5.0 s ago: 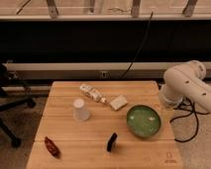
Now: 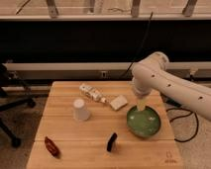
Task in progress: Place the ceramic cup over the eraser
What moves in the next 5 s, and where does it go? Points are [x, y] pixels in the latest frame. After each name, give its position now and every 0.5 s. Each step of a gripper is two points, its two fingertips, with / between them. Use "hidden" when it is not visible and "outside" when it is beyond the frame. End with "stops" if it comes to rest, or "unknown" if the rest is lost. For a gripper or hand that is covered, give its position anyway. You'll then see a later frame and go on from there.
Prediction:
robot's right gripper: [140, 109]/[130, 87] [136, 107]/[126, 86] [132, 106]/[122, 85] [128, 104]/[117, 84] [123, 103]/[113, 82] [118, 102]/[107, 82] [113, 101]/[102, 82] [109, 101]/[98, 82] [105, 101]/[94, 82] [101, 100]/[89, 83] [95, 101]/[84, 84]

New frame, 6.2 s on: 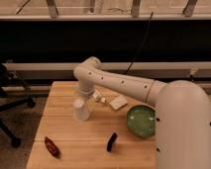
white cup: [81, 110] [83, 110] [84, 110] [86, 110] [88, 110] [90, 110] [92, 110] [94, 110] [95, 111] [96, 112] [98, 113]
robot's right gripper: [90, 110]/[76, 95] [85, 112]/[71, 98] [82, 111]/[73, 103] [79, 108]/[78, 107] [83, 106]/[82, 105] [88, 103]/[86, 102] [93, 103]/[92, 102] [94, 104]/[93, 103] [95, 104]/[94, 103] [97, 106]/[96, 105] [99, 107]/[98, 106]

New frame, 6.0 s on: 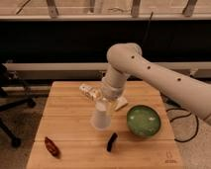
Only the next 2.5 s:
white cup: [101, 116] [105, 121] [110, 125] [111, 130] [110, 136] [108, 138]
robot's right gripper: [102, 110]/[101, 109] [107, 118]/[106, 116] [111, 120]/[110, 118] [115, 124]/[114, 123] [113, 129]/[112, 127] [110, 132]/[109, 130]

